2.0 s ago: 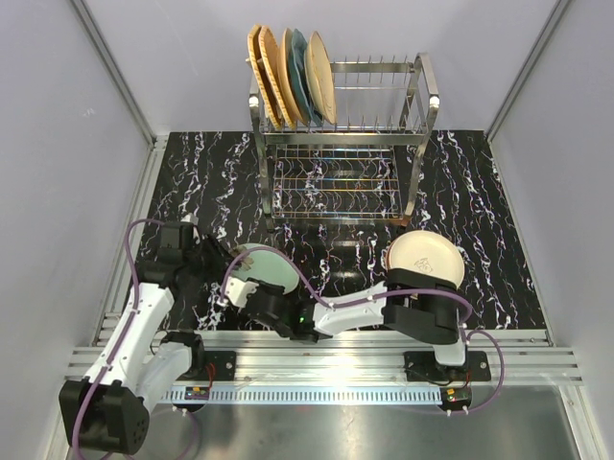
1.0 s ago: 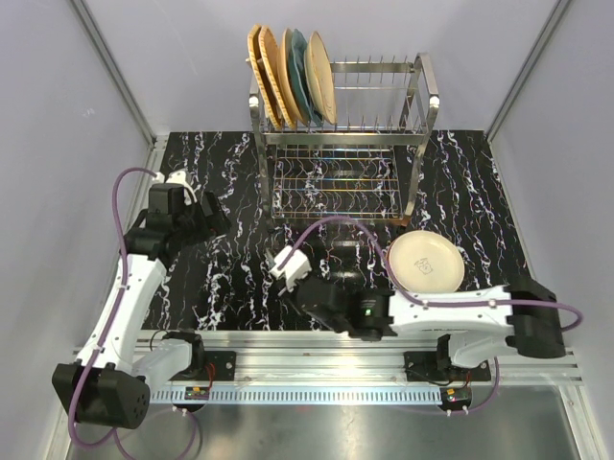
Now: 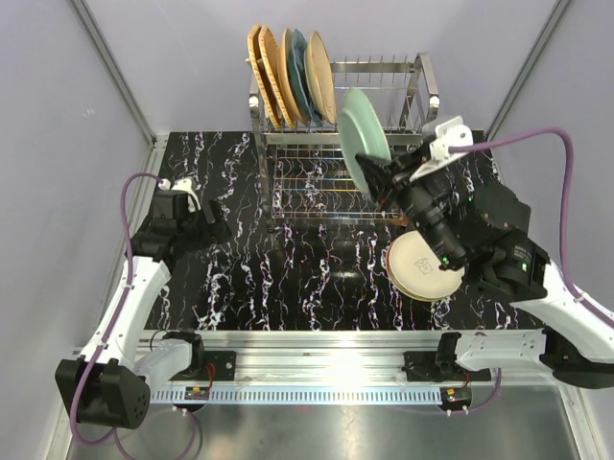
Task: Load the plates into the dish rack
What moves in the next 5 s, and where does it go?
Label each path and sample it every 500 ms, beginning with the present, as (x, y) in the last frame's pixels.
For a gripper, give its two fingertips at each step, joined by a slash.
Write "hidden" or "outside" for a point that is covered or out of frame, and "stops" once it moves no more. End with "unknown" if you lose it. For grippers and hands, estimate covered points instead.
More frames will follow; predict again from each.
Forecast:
pale green plate: (365, 144) (366, 64) (353, 43) (342, 65) (343, 69) (344, 70) (343, 69) (343, 69) (341, 73) (339, 76) (337, 78)
robot's right gripper: (360, 151)/(366, 148) (358, 62)/(364, 61) (345, 37)/(350, 36) (334, 56)/(339, 56) (334, 62)/(339, 61) (337, 63)/(342, 63) (336, 61)/(341, 61) (335, 61)/(342, 61) (332, 62)/(347, 61) (326, 65)/(346, 64) (331, 60)/(351, 59)

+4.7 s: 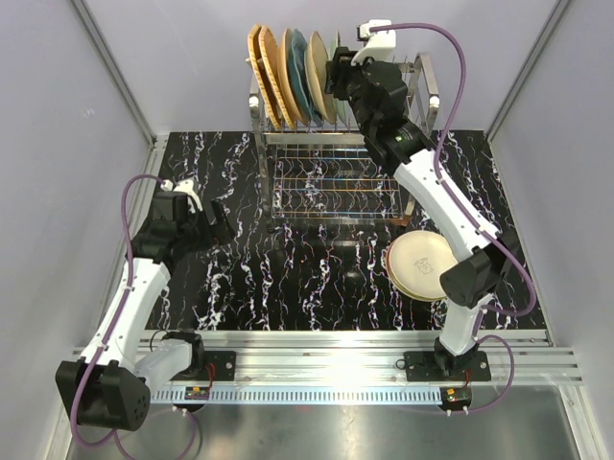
cream plate with small drawing: (426, 264) (426, 264) (426, 264) (426, 264) (426, 264) (426, 264) (426, 264) (426, 262) (419, 254) (395, 247) (339, 253)
robot's left gripper: (202, 241)/(233, 233) (202, 241)/(233, 233) (201, 241)/(233, 233) (200, 241)/(230, 233) (199, 242)/(230, 233) (198, 241)/(229, 232) (198, 241)/(229, 232) (199, 241)/(229, 232) (199, 241)/(230, 232) (212, 236)/(240, 228) (261, 232)/(287, 227)
robot's right gripper: (328, 63)/(348, 63) (329, 60)/(350, 59) (341, 52)/(364, 51) (379, 119)/(403, 118) (396, 206)/(410, 208) (389, 242)/(400, 243) (386, 251)/(396, 252) (391, 252)/(392, 252) (395, 245)/(395, 245) (374, 239)/(374, 239) (322, 272)/(322, 272)

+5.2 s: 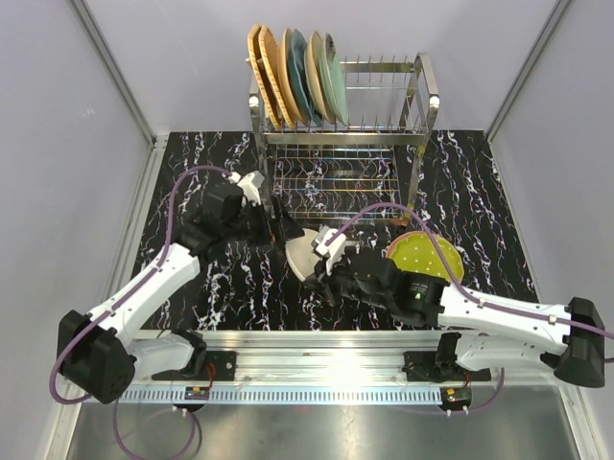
cream plate with small drawing: (311, 258) (309, 261) (312, 258) (314, 254) (315, 254) (316, 256) (318, 256) (333, 236) (368, 175) (389, 92) (377, 54)
robot's left gripper: (278, 236)/(303, 231) (290, 246)/(302, 242) (296, 242)/(299, 241) (295, 243)/(298, 242) (295, 241)/(298, 240) (293, 244)/(303, 240) (276, 232)/(298, 221) (234, 221)/(263, 215) (200, 224)/(235, 221) (193, 227)/(228, 224) (192, 228)/(228, 224)
robot's right gripper: (305, 280)/(305, 280) (290, 289)/(290, 289) (291, 283)/(298, 273) (286, 293)/(307, 266) (301, 279)/(317, 262) (309, 273)/(311, 269) (310, 270)/(314, 266) (327, 254)/(333, 250) (349, 210)/(355, 206) (381, 97)/(388, 95) (355, 55)/(362, 53)

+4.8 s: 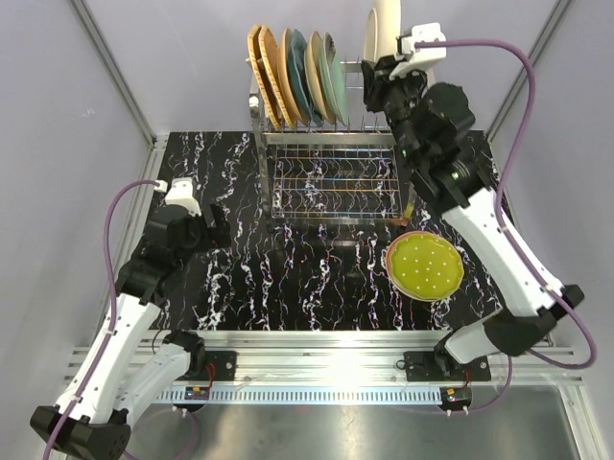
cream plate with small drawing: (384, 50) (368, 58) (362, 64) (365, 66) (362, 68) (359, 72) (357, 75) stops
robot's right gripper: (365, 61)/(372, 60) (343, 69)/(349, 67) (350, 78)/(356, 77) (351, 77)/(357, 76) (348, 76)/(354, 75) (346, 82)/(356, 80) (341, 82)/(361, 80) (348, 71)/(369, 70) (393, 109)/(408, 109) (403, 212)/(416, 217) (397, 230)/(406, 235)

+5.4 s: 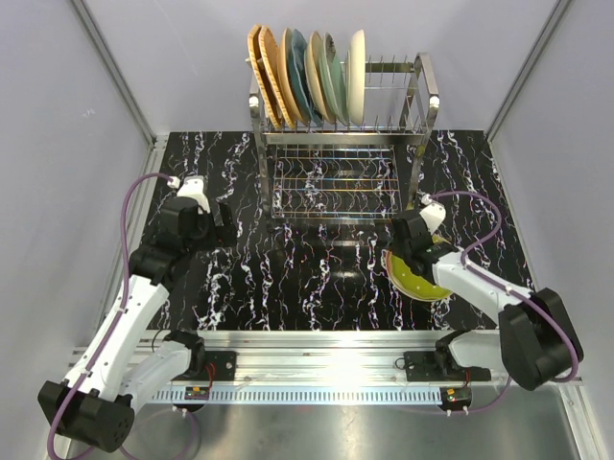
lime green dotted plate: (426, 265) (426, 265) (425, 266) (422, 268) (414, 272) (405, 274) (401, 275) (401, 275) (402, 277) (403, 278) (396, 275)
robot's left gripper: (200, 231)/(235, 228) (200, 231)/(235, 228) (200, 231)/(235, 228) (200, 231)/(234, 228) (225, 237)/(256, 231) (288, 252)/(308, 245) (333, 255)/(350, 247) (363, 256)/(379, 248) (377, 273)/(390, 269) (380, 276)/(385, 274) (373, 270)/(378, 268)
robot's right gripper: (394, 241)/(405, 247) (389, 246)/(402, 253) (394, 247)/(398, 249) (391, 252)/(393, 253) (381, 255)/(383, 255) (369, 265)/(371, 265) (370, 267)/(371, 267) (371, 272)/(372, 272) (371, 274)/(373, 274) (369, 276)/(372, 275) (355, 273)/(369, 269)

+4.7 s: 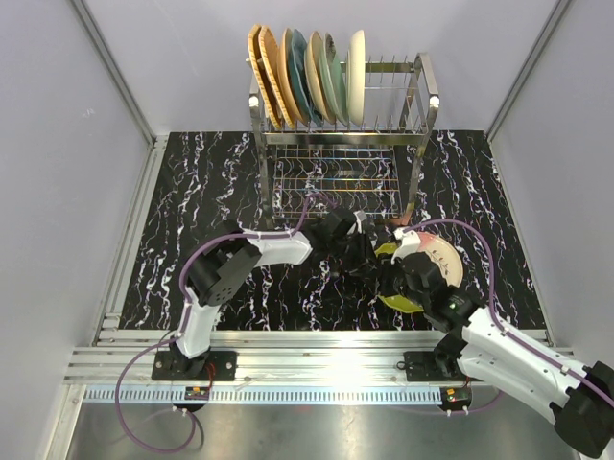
lime green dotted plate: (403, 278) (392, 273) (366, 262) (325, 252) (306, 248) (309, 247) (308, 252) (307, 256) (310, 259) (330, 256) (358, 209)
robot's left gripper: (379, 274)/(384, 272) (370, 268)/(375, 267) (344, 258)/(349, 258) (294, 248)/(300, 247) (284, 249)/(289, 246) (282, 255)/(288, 253) (285, 253)/(291, 250) (283, 248)/(293, 242) (278, 245)/(300, 237) (240, 234)/(271, 232) (203, 235)/(238, 232)
robot's right gripper: (363, 276)/(372, 274) (353, 267)/(368, 263) (349, 261)/(370, 252) (317, 280)/(343, 258) (292, 288)/(316, 263) (296, 271)/(313, 253) (303, 266)/(307, 262) (297, 266)/(302, 262) (300, 266)/(306, 262) (322, 265)/(328, 261) (349, 221)/(358, 218)

